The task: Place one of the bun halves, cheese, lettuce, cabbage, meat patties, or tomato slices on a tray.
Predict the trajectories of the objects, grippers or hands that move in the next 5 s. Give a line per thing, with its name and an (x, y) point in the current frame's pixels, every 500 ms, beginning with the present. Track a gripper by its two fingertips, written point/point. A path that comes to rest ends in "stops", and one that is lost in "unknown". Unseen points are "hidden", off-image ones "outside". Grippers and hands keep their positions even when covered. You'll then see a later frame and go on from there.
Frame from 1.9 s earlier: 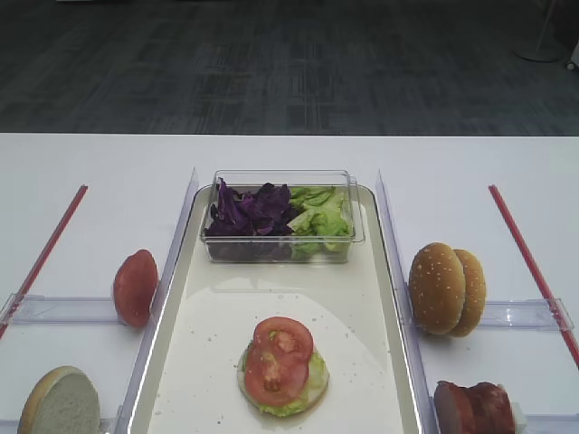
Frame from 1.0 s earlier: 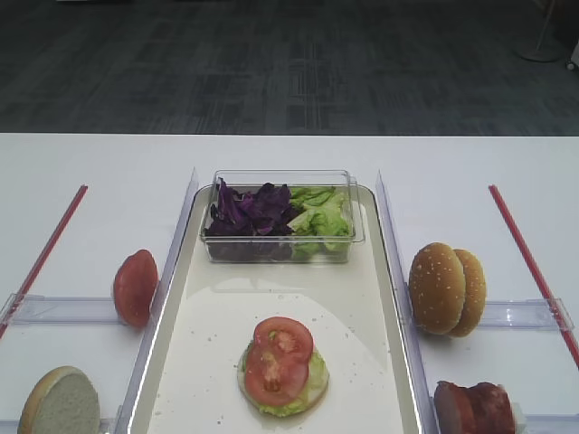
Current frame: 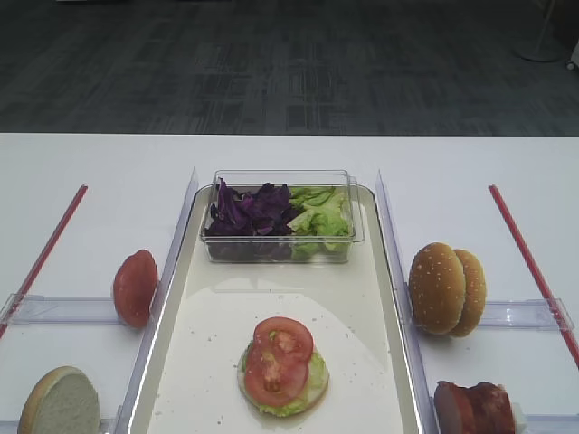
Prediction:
robot's right gripper: outside outside outside outside outside (577, 348)/outside (526, 394)/(574, 394) (498, 427)/(547, 423) (460, 406)/(508, 403) (446, 406)/(492, 403) (435, 402)/(473, 400)

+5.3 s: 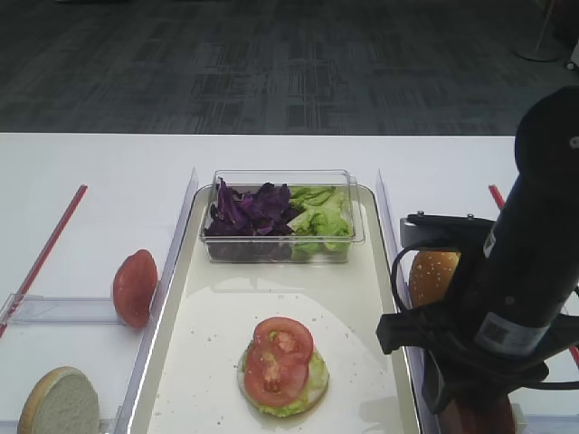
round pink meat slice: (454, 421) (454, 421) (454, 421) (455, 420) (456, 405) (452, 379) (442, 356) (423, 346) (390, 341) (344, 340) (304, 339)
robot's right gripper: (432, 405)/(469, 403) (439, 408)/(464, 407) (445, 408)/(458, 408) (448, 401)/(461, 401) (456, 392)/(470, 391) (447, 347)/(461, 347) (438, 330)/(452, 330) (418, 317)/(430, 317) (380, 319)/(392, 319) (330, 320)/(340, 320) (314, 298)/(323, 300)

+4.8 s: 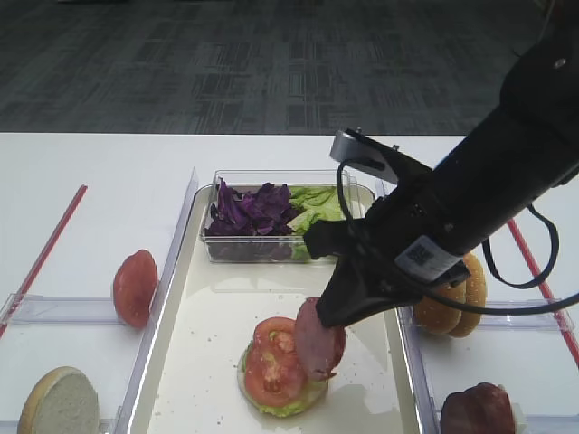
round pink meat slice: (319, 339) (288, 341) (268, 353) (276, 346) (277, 349) (278, 351) (278, 358) (283, 360) stops
robot's right gripper: (322, 310)/(332, 311) (297, 310)/(305, 312) (274, 323)/(280, 326) (287, 324)/(293, 327) (288, 323)/(293, 327) (292, 329)/(298, 332) (284, 328)/(303, 340) (281, 323)/(310, 342) (294, 314)/(326, 329) (302, 311)/(336, 326) (328, 311)/(366, 322)

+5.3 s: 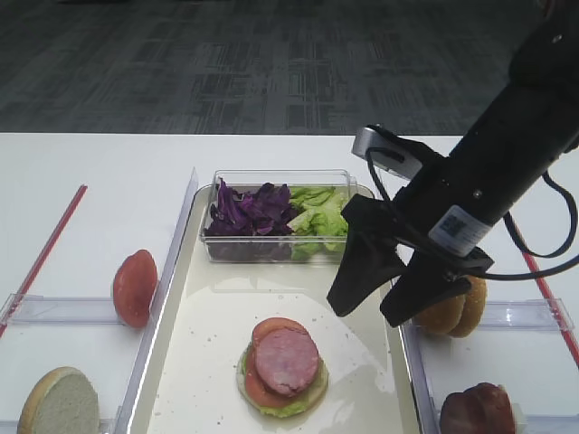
robot's right gripper: (341, 303)/(381, 313) (375, 285)/(414, 289) (429, 295)/(471, 292) (468, 294)/(512, 287) (476, 294)/(518, 284) (524, 277)/(568, 272) (569, 268)/outside (573, 248)/outside outside outside outside

